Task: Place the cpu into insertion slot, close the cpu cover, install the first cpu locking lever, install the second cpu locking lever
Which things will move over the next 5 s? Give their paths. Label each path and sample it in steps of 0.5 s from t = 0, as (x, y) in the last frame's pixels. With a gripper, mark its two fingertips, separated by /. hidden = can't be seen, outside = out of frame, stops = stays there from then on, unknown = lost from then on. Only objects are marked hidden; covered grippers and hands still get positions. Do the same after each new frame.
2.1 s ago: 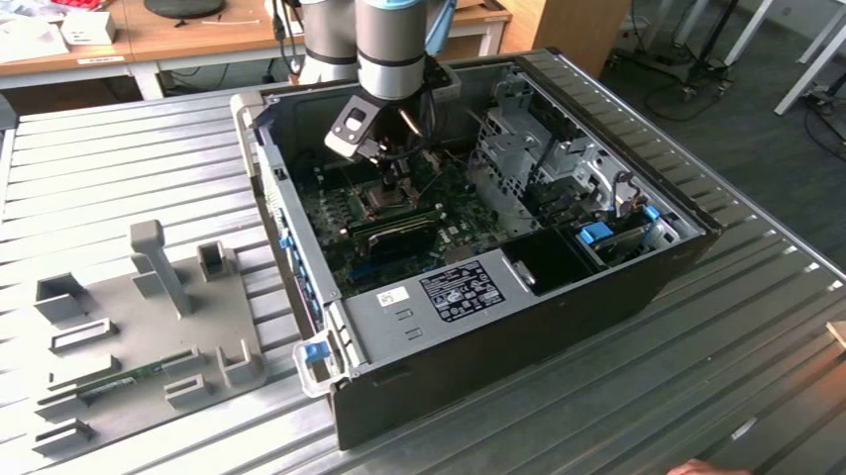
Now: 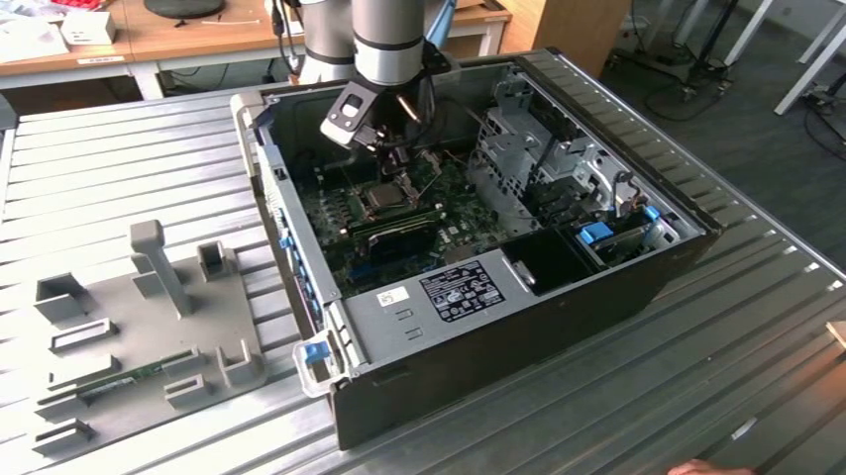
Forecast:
gripper: (389, 179)/(389, 179) (389, 180)/(388, 179) (389, 180)/(388, 179) (389, 179)/(388, 179) (389, 176)/(389, 175) (389, 172)/(389, 172) (389, 169)/(389, 169) (389, 165)/(389, 164) stops

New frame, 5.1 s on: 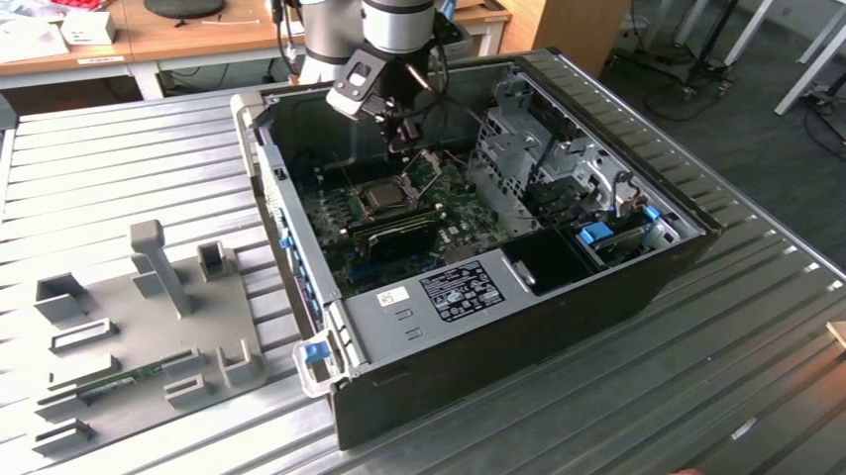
gripper: (395, 160)/(395, 160) (402, 159)/(402, 158) (409, 157)/(408, 157) (415, 155)/(415, 155) (422, 154)/(422, 153) (429, 152)/(429, 151) (435, 150)/(435, 150) (441, 149)/(440, 149) stops

